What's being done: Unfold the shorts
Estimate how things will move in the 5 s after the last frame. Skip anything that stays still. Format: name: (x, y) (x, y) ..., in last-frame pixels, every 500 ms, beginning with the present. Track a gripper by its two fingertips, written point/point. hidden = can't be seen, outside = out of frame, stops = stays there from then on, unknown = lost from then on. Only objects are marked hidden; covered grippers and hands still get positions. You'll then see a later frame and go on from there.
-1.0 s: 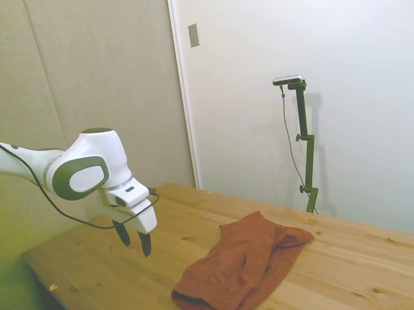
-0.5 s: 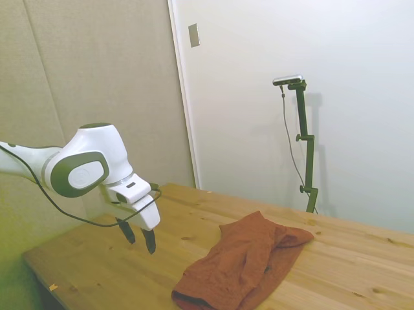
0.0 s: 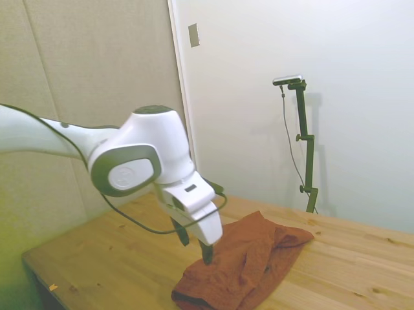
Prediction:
rust-orange shorts: (241, 263) (241, 263) (241, 263) (241, 263) (241, 263) (241, 264) (240, 264) (233, 262) (213, 260) (205, 261) (206, 262)
gripper: (209, 262)/(189, 244) (233, 299)/(211, 272) (239, 309)/(217, 280) (233, 308)/(212, 279) (230, 305)/(216, 287) (227, 301)/(221, 294) (221, 291)/(221, 291) (180, 243)/(180, 243) (140, 233)/(140, 233) (133, 232)/(129, 230) (184, 220)/(174, 215)

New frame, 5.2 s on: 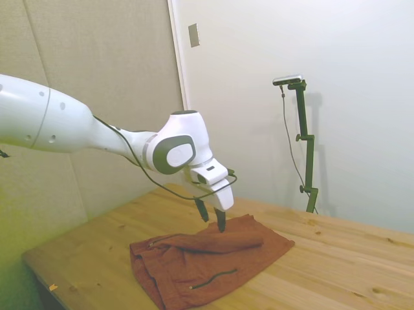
rust-orange shorts: (206, 262) (206, 262) (206, 262) (206, 262) (206, 262) (206, 262) (206, 261) (207, 257) (206, 255) stops
gripper: (219, 228)/(206, 220) (261, 240)/(249, 228) (265, 241)/(253, 229) (262, 246)/(250, 235) (262, 247)/(252, 237) (259, 244)/(253, 239) (252, 234)/(251, 233) (213, 201)/(213, 201) (207, 193)/(207, 193) (195, 194)/(195, 194) (191, 192)/(190, 191)

